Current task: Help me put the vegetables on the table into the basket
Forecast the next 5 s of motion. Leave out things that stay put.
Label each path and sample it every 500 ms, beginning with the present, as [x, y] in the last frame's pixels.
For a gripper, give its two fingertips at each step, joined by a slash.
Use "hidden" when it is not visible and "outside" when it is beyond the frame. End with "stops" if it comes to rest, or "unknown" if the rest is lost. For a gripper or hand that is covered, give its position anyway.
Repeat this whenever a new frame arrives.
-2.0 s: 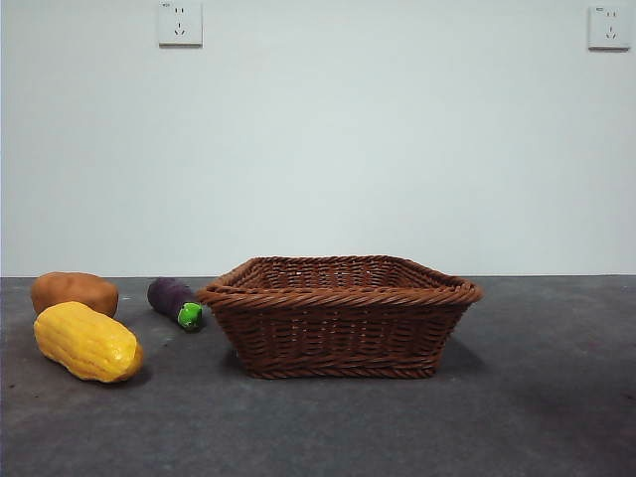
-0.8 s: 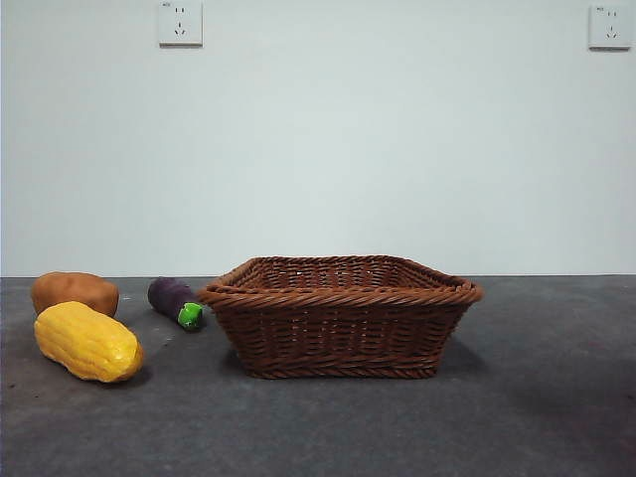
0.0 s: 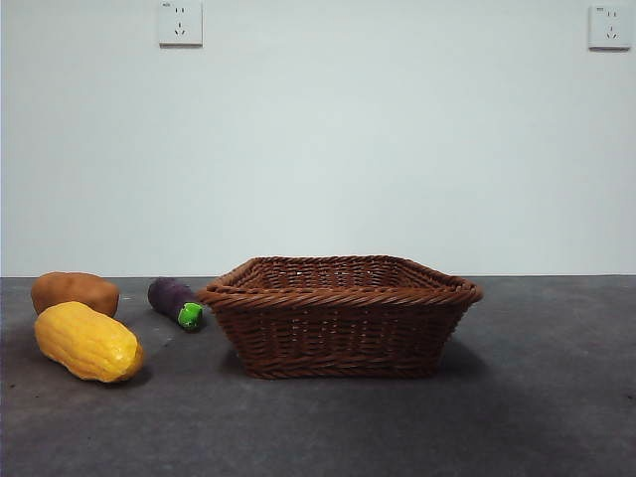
brown wicker basket: [340, 316] [340, 316] [340, 316] [340, 316] [340, 316] [340, 316] [340, 316] [340, 316] [340, 316] [358, 316] [434, 103]
left gripper: outside outside outside outside outside outside [0, 78]/[72, 34] [0, 121]/[81, 77] [0, 142]/[84, 97] [0, 150]/[81, 106] [16, 249]/[124, 211]
right gripper: outside outside outside outside outside outside [402, 184]/[472, 216] [390, 252]/[445, 268] [392, 287]/[425, 293] [404, 291]/[415, 293] [454, 74]/[465, 76]

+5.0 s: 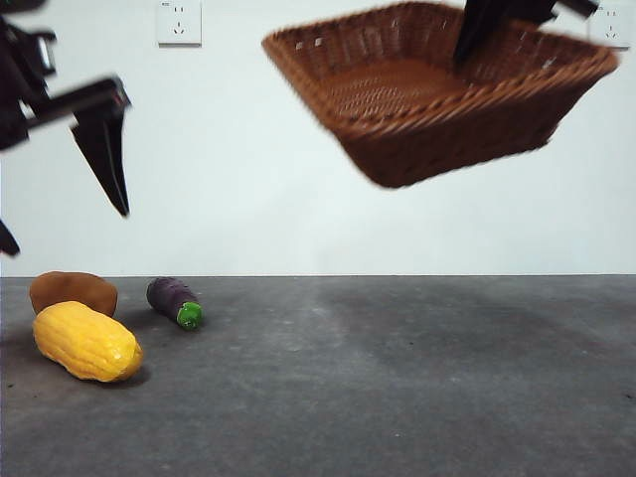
brown wicker basket: [437, 93] [471, 46] [478, 54] [481, 74] [429, 212] [360, 224] [366, 237] [392, 209] [450, 144] [460, 123] [464, 128]
yellow corn cob: [87, 342] [87, 342] [91, 322] [106, 227] [127, 0] [335, 176] [333, 213] [354, 203] [424, 140] [474, 126] [502, 134]
left gripper: [17, 253]/[126, 216] [11, 348]/[130, 311] [29, 338]/[126, 308] [78, 227]/[139, 212] [99, 0]/[159, 0] [308, 174]/[358, 142] [308, 208]/[371, 159] [223, 153]/[293, 87] [49, 161]/[127, 126] [6, 230]/[89, 202] [29, 282]/[112, 260]
right gripper: [456, 65]/[467, 67] [492, 12]/[502, 14] [496, 19]/[506, 21] [488, 51]/[497, 53] [440, 181]/[451, 183] [390, 191]/[400, 193] [390, 193]/[401, 195] [417, 177]/[427, 179] [466, 116]/[477, 118] [472, 88]/[482, 90] [473, 91]/[484, 93]

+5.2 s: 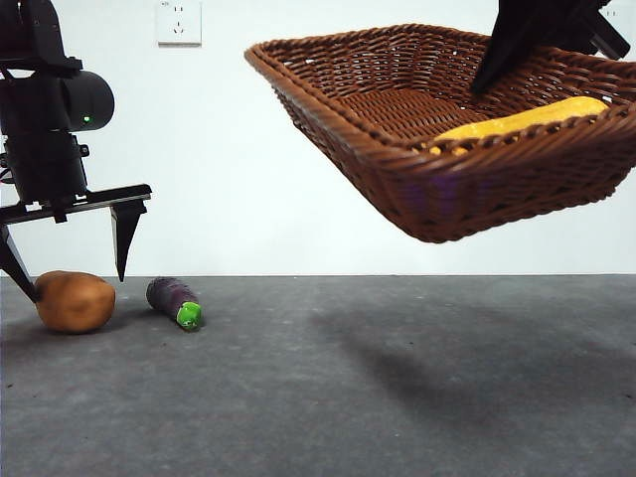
brown wicker basket: [465, 129] [465, 130] [439, 184] [331, 222] [324, 216] [366, 172] [456, 83] [507, 41] [519, 37] [519, 42] [517, 55]
yellow corn cob: [512, 137] [513, 137] [457, 187] [312, 233] [310, 219] [353, 179] [460, 89] hidden hidden hidden [556, 58]
brown potato: [75, 302] [75, 299] [118, 98] [255, 48] [324, 175] [369, 134] [457, 45] hidden hidden [517, 5] [527, 14]
purple eggplant with green stem: [175, 302] [175, 302] [175, 302] [175, 302] [175, 302] [175, 302] [175, 302] [175, 302] [175, 302] [172, 303] [178, 280]
left gripper: [38, 301]/[121, 281] [44, 317]/[110, 302] [89, 106]/[152, 102] [218, 60]/[286, 50] [282, 184]/[356, 160] [190, 136]/[270, 96] [94, 165]/[178, 138] [123, 268]/[204, 245] [126, 303]/[207, 284] [147, 310]/[195, 300] [166, 277]/[198, 274]
right gripper: [474, 92]/[485, 94] [473, 94]/[484, 96] [448, 149]/[459, 151] [370, 185]/[381, 187] [373, 183]/[384, 185] [414, 137]/[425, 139] outside outside outside outside outside

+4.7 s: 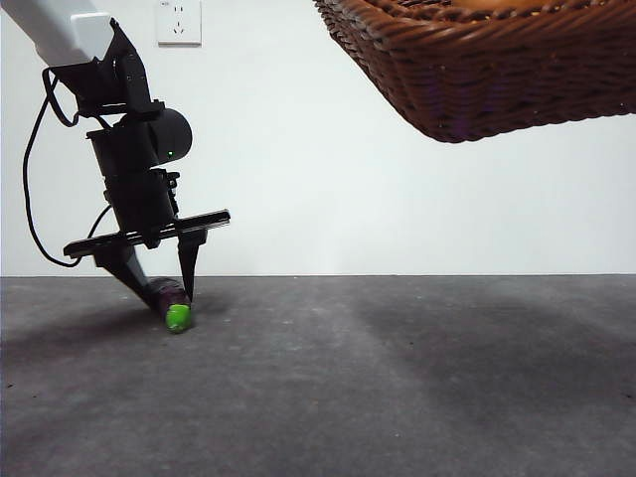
brown wicker basket: [519, 43] [516, 62] [457, 198] [376, 221] [348, 220] [347, 221] [446, 230] [516, 285] [522, 314] stops
yellow corn cob: hidden [554, 61] [449, 208] [362, 230] [335, 228] [334, 229] [439, 239] [518, 293] hidden hidden hidden
brown potato: [517, 5] [530, 21] [445, 162] [376, 185] [353, 185] [352, 185] [445, 196] [515, 255] [522, 287] stops
purple eggplant with green stem: [171, 303] [181, 265] [181, 2] [272, 57] [274, 152] [278, 187] [374, 208] [442, 261] [448, 289] stops
left gripper: [157, 309]/[190, 303] [170, 264]/[202, 262] outside [272, 69]/[311, 46] [260, 151]/[300, 138] [237, 122]/[287, 76] outside outside outside outside outside
right gripper: outside outside [482, 156]/[492, 158] [421, 182]/[431, 184] [405, 183]/[415, 185] [404, 183]/[414, 185] [488, 193]/[498, 195] [549, 253]/[559, 255] [540, 284]/[572, 290] [520, 241]/[581, 258] [586, 37]/[608, 52]

